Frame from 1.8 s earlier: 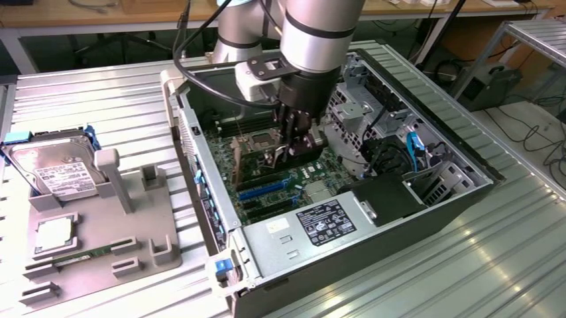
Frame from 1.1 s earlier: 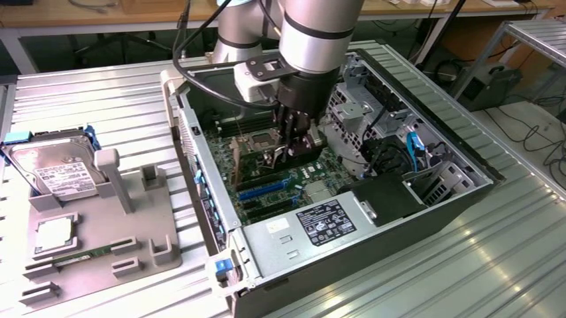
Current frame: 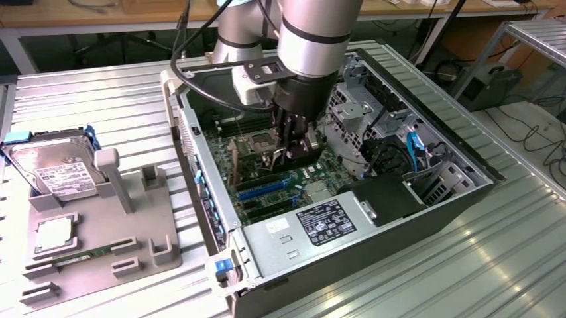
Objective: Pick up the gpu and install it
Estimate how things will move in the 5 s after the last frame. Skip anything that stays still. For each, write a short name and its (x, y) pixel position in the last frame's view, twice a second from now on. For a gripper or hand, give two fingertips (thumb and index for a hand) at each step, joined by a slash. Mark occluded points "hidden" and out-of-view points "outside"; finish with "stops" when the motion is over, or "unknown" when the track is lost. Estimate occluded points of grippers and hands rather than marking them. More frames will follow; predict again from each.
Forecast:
black graphics card: (278, 163) (277, 164) (275, 166) (272, 169) (271, 170) (270, 171) (268, 173) (266, 174) stops
gripper: (283, 153)/(287, 160) (283, 154)/(286, 162) (280, 156)/(284, 164) (278, 159)/(281, 167) (276, 161)/(280, 169) (275, 163)/(278, 170) (273, 165)/(277, 172) (272, 166)/(276, 174) (269, 169)/(273, 176) stops

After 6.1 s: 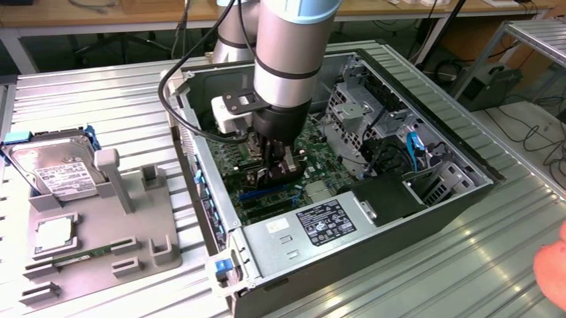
human hand: (541, 254)/(562, 227) (538, 253)/(561, 204) (535, 254)/(559, 189) (533, 255)/(557, 190) (533, 257)/(556, 191) (533, 258)/(556, 192) (532, 259)/(555, 192) (535, 260)/(556, 193) (539, 261)/(561, 195) outside outside

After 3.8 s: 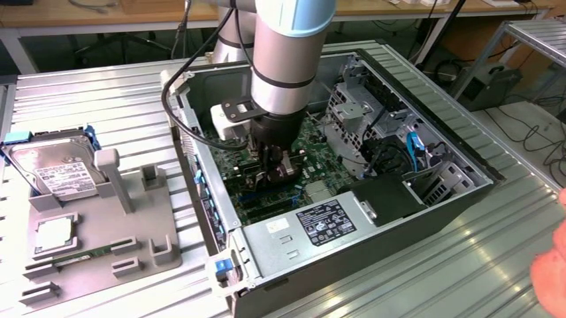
gripper: (265, 175)/(268, 182) (264, 174)/(269, 183) (263, 172)/(270, 185) (264, 166)/(271, 180) (264, 163)/(271, 176) (271, 165)/(273, 170) (279, 165)/(279, 166) (279, 165)/(279, 165) (279, 165)/(279, 166) (270, 168)/(270, 169) (258, 172)/(258, 172)

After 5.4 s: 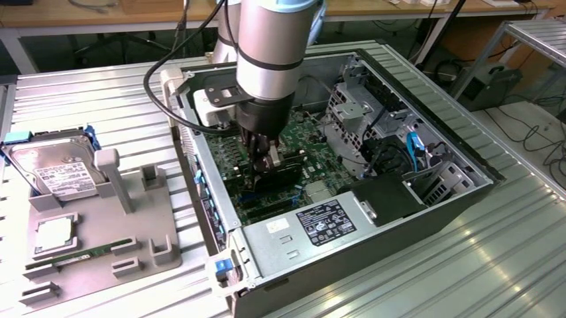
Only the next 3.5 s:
gripper: (253, 174)/(253, 174) (253, 174)/(253, 174) (253, 172)/(253, 172) (254, 168)/(255, 168) (263, 166)/(264, 166) (274, 163)/(274, 163) (285, 160)/(285, 160) (288, 159)/(288, 159)

